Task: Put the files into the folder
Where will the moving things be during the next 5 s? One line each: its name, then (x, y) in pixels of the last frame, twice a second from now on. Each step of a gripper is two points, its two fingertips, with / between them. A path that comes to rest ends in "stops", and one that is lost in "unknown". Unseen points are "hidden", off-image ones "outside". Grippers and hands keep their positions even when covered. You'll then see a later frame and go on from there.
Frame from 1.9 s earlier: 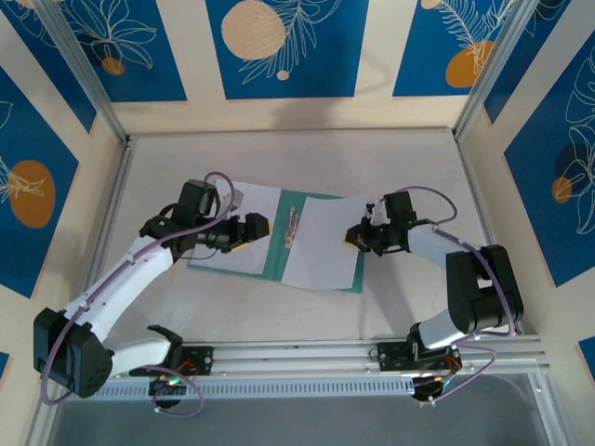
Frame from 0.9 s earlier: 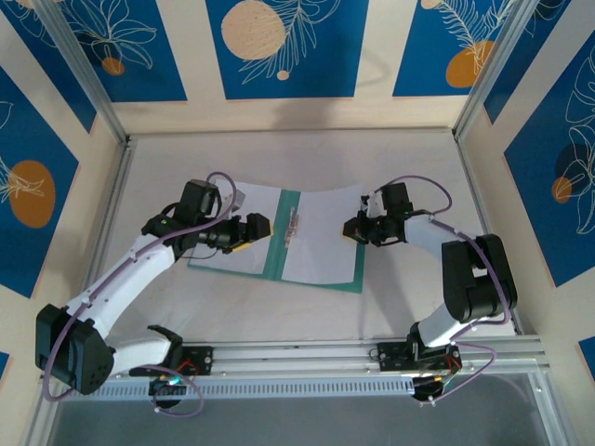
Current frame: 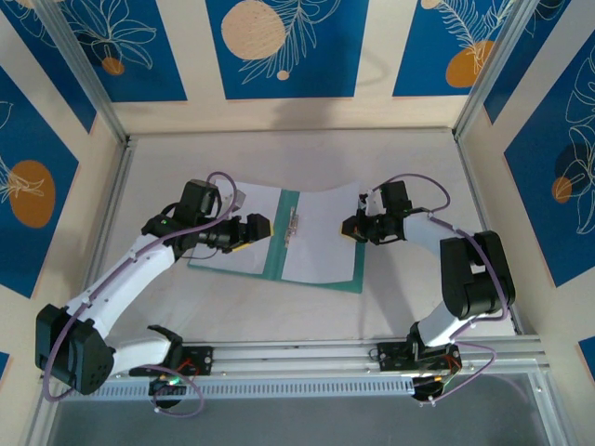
robot's left gripper: (251, 241)/(272, 232) (251, 241)/(272, 232) (251, 241)/(272, 232) (251, 241)/(272, 232) (251, 242)/(272, 233) (251, 242)/(272, 233) (251, 244)/(272, 235) (251, 245)/(272, 236) (257, 231)/(279, 225) (278, 206)/(297, 205) (289, 203)/(306, 202)
robot's right gripper: (340, 232)/(340, 232) (337, 229)/(343, 232) (336, 230)/(346, 236) (339, 229)/(350, 235) (339, 229)/(350, 234) (340, 229)/(352, 234) (350, 223)/(363, 230) (363, 210)/(376, 216) (357, 219)/(369, 226) (338, 254)/(351, 260) (336, 257)/(349, 264)

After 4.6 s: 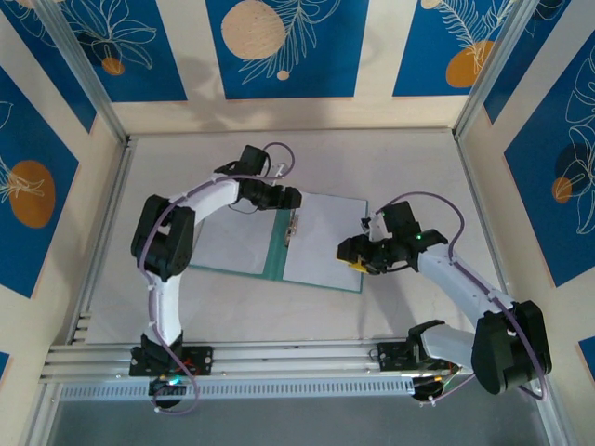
robot's left gripper: (282, 205)/(300, 205) (289, 203)/(308, 203) (293, 206)/(311, 204) (295, 208)/(312, 206) (294, 208)/(311, 206) (292, 210)/(309, 209) (293, 212)/(309, 211) (283, 215)/(302, 215) (237, 232)/(261, 227) (230, 255)/(253, 250) (246, 260)/(268, 256)

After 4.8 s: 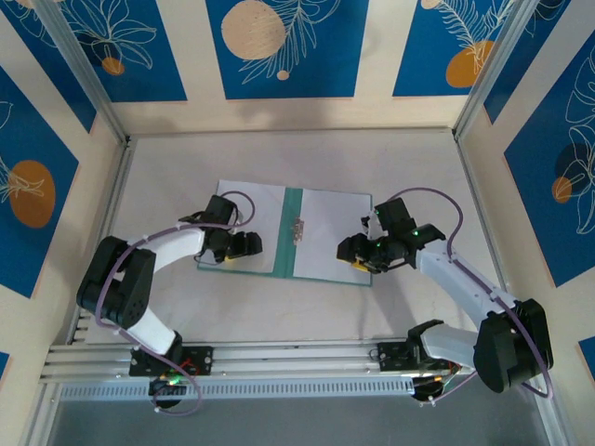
white paper sheet: (335, 236) (339, 232) (344, 229) stops
robot's left gripper: (237, 256)/(259, 251) (253, 266)/(275, 262) stops
robot's right gripper: (338, 257)/(352, 263) (321, 239)/(336, 243) (305, 228)/(319, 230) (299, 227)/(310, 228) stops

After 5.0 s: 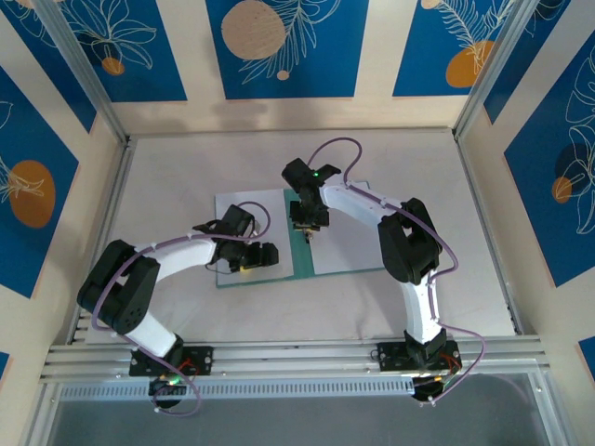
robot's right gripper: (301, 228)/(308, 228) (303, 227)/(307, 227) (306, 228)/(307, 228) (307, 228)/(308, 228) (309, 232)/(309, 232) (309, 233)/(310, 233) (310, 235)/(310, 235) (311, 236)/(311, 236) (311, 238)/(312, 238) stops

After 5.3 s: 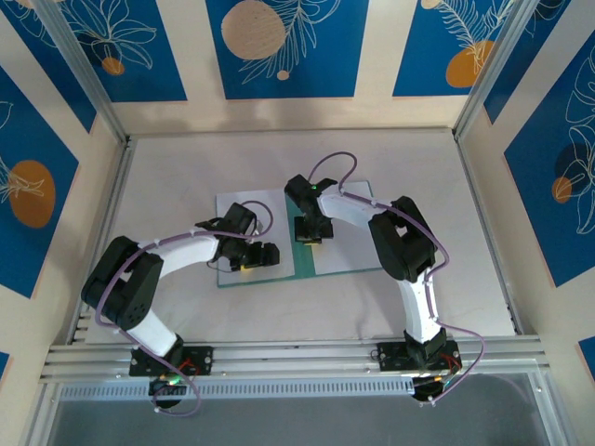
robot's left gripper: (253, 266)/(276, 262) (253, 266)/(276, 262) (253, 266)/(276, 262) (253, 266)/(276, 262) (253, 266)/(276, 263) (251, 263)/(275, 261) (252, 253)/(277, 252) (240, 237)/(270, 237) (196, 248)/(229, 242) (184, 274)/(213, 259) (205, 273)/(229, 260)
robot's right gripper: (312, 242)/(312, 242) (312, 242)/(312, 242) (314, 242)/(314, 242) (318, 242)/(319, 242) (319, 232)/(319, 232) (317, 215)/(317, 215) (342, 225)/(351, 226) (358, 229)/(374, 233) (350, 231)/(365, 234) (343, 236)/(357, 240) (340, 235)/(354, 238)

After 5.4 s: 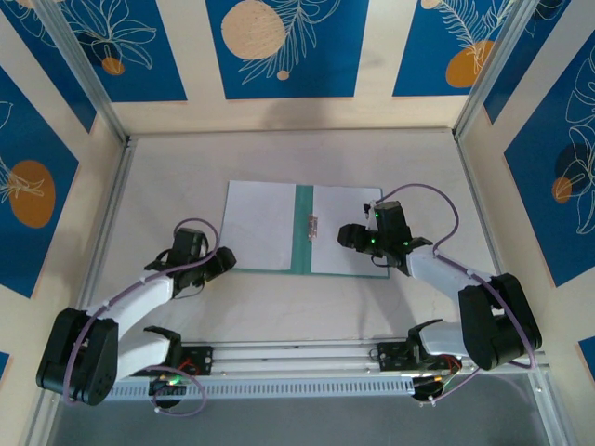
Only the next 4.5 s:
green folder with metal clip: (303, 230) (303, 230) (303, 230) (307, 228) (311, 225) (288, 218) (265, 211) (265, 212) (270, 216) (275, 219)
white paper sheet: (349, 231) (349, 231) (349, 231) (351, 230) (354, 228) (324, 223) (293, 218) (286, 220) (284, 223) (282, 227)
robot's left gripper: (212, 271)/(231, 259) (214, 267)/(231, 257) (213, 265)/(228, 253) (220, 260)/(232, 249) (224, 255)/(227, 252) (222, 242)/(222, 242) (200, 220)/(200, 220) (200, 214)/(200, 214) (241, 219)/(241, 219) (284, 236)/(284, 236)

